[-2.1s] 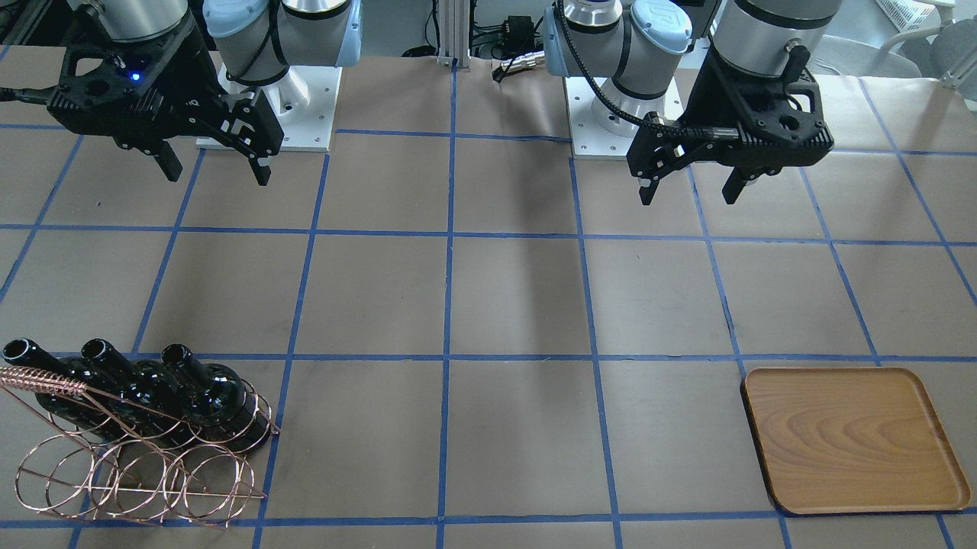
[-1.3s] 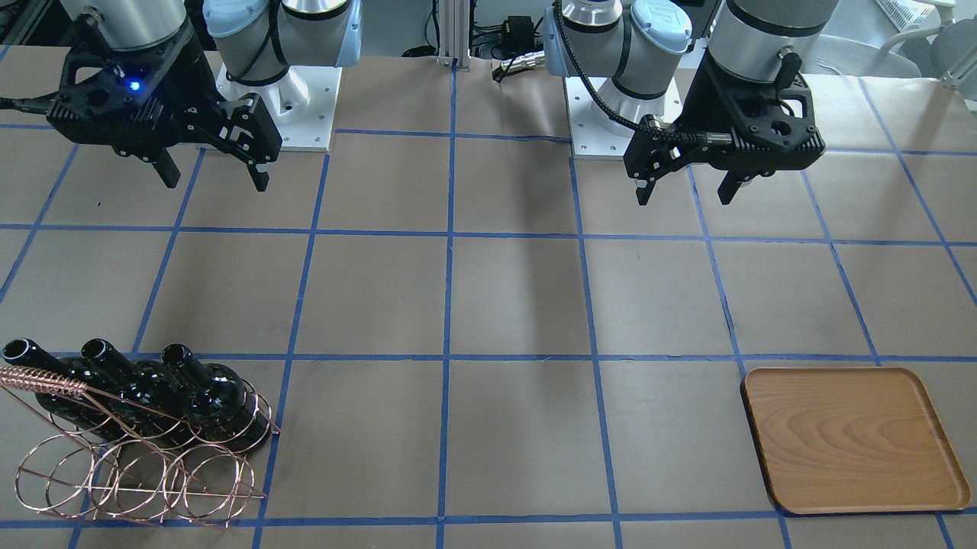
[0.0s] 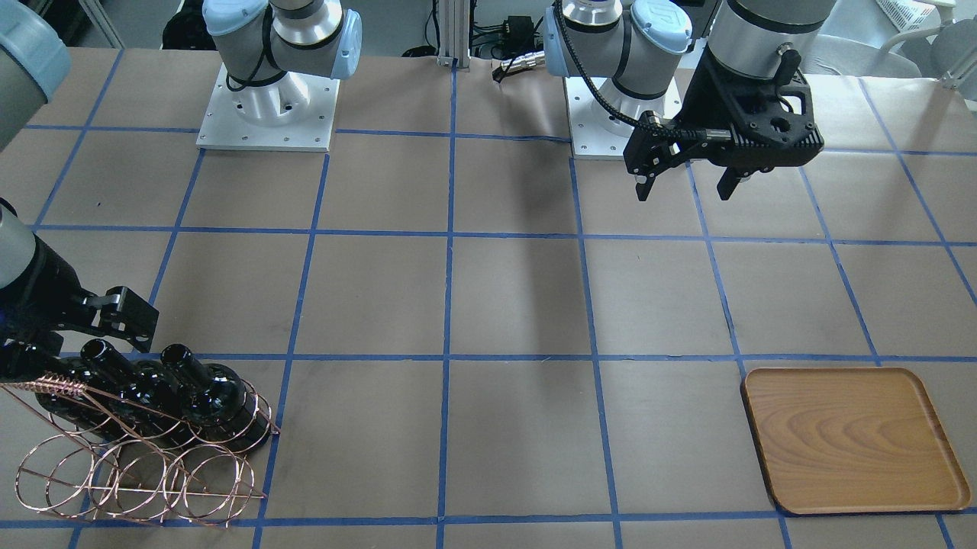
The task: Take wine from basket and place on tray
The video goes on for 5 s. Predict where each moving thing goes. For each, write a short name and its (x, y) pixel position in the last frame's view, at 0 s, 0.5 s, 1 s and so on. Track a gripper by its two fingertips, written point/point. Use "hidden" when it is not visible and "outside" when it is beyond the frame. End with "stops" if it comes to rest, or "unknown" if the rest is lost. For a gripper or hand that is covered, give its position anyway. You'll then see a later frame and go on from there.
dark wine bottle: (140, 392) (140, 392) (138, 391) (132, 373) (126, 296) (243, 277) (373, 274) (467, 273) (508, 272) (527, 271) (542, 270)
robot's left gripper: (717, 195)/(643, 196) (717, 195)/(643, 196) (717, 195)/(643, 196) (718, 195)/(644, 197) (722, 198)/(647, 199) (733, 198)/(658, 200) (745, 201)/(671, 203) (766, 201)/(692, 203) (782, 205)/(709, 208) stops
robot's right gripper: (143, 340)/(58, 341) (146, 352)/(66, 353) (126, 356)/(92, 357) (85, 336)/(52, 336) (69, 230)/(33, 228) (218, 208)/(189, 203) (397, 229)/(372, 223) (489, 225)/(467, 219) (530, 218)/(507, 212) (551, 220)/(529, 213) (563, 219)/(528, 208)

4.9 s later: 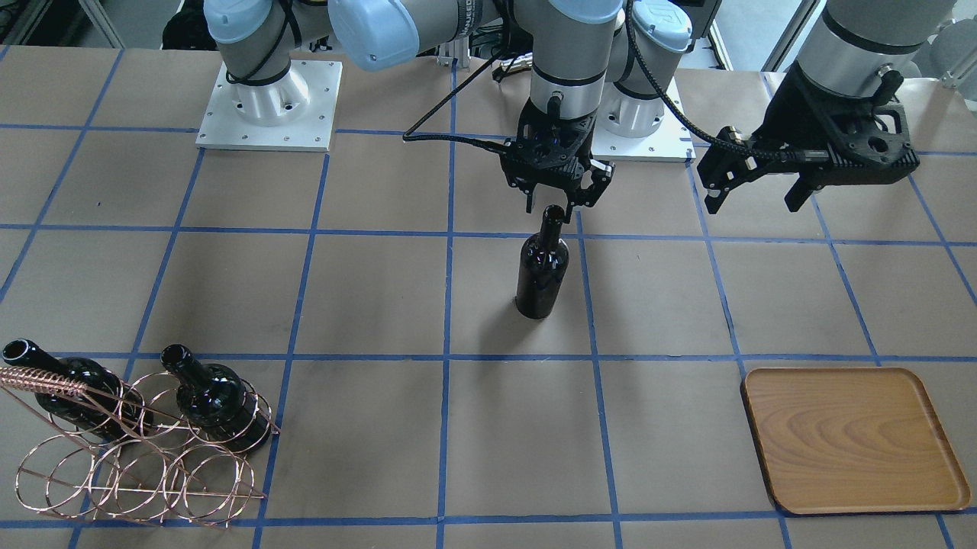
robot's left gripper: (785, 206)/(712, 209) (784, 205)/(710, 207) (774, 204)/(701, 206) (705, 203)/(632, 196) (624, 201)/(555, 195) (600, 216)/(535, 211) (594, 234)/(531, 229) (587, 244)/(534, 240) (580, 247)/(539, 243) (561, 248)/(558, 248) (563, 251)/(558, 250)
robot's right gripper: (560, 219)/(531, 210) (567, 208)/(503, 194) (479, 183)/(407, 174) (352, 163)/(271, 157) (302, 156)/(217, 153) (300, 155)/(213, 153) (300, 155)/(214, 152) (298, 154)/(211, 152) (269, 156)/(180, 152) stops

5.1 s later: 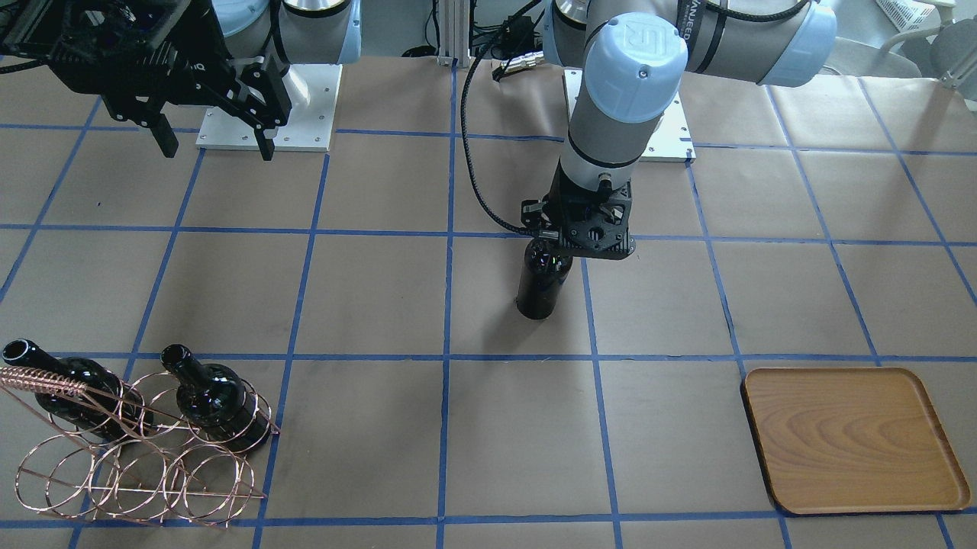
dark wine bottle: (542, 270) (542, 270) (542, 270) (542, 270) (559, 277) (610, 299) (696, 325) (801, 353) (894, 381) (901, 406) (899, 412)
robot's left gripper: (563, 251)/(557, 251) (585, 249)/(536, 245) (591, 239)/(529, 234) (580, 238)/(535, 235) (567, 239)/(545, 238) (616, 252)/(591, 250) (772, 286)/(744, 283) (911, 313)/(883, 309) (963, 343)/(937, 339) (969, 372)/(944, 368) (961, 380)/(937, 376)

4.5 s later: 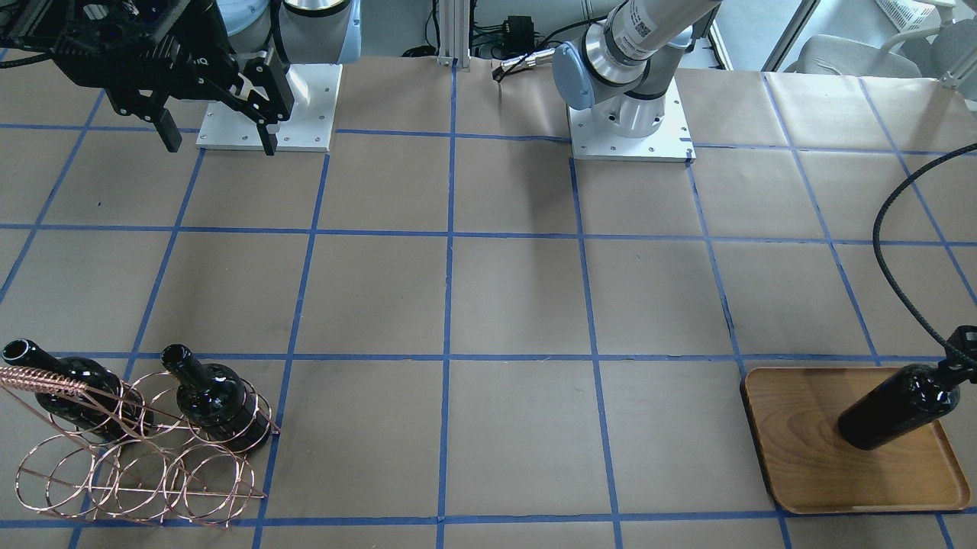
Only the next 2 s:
robot's left gripper: (969, 372)/(944, 368) (961, 380)/(937, 376) outside/(928, 359) (962, 301)/(887, 290) (839, 235)/(759, 231)

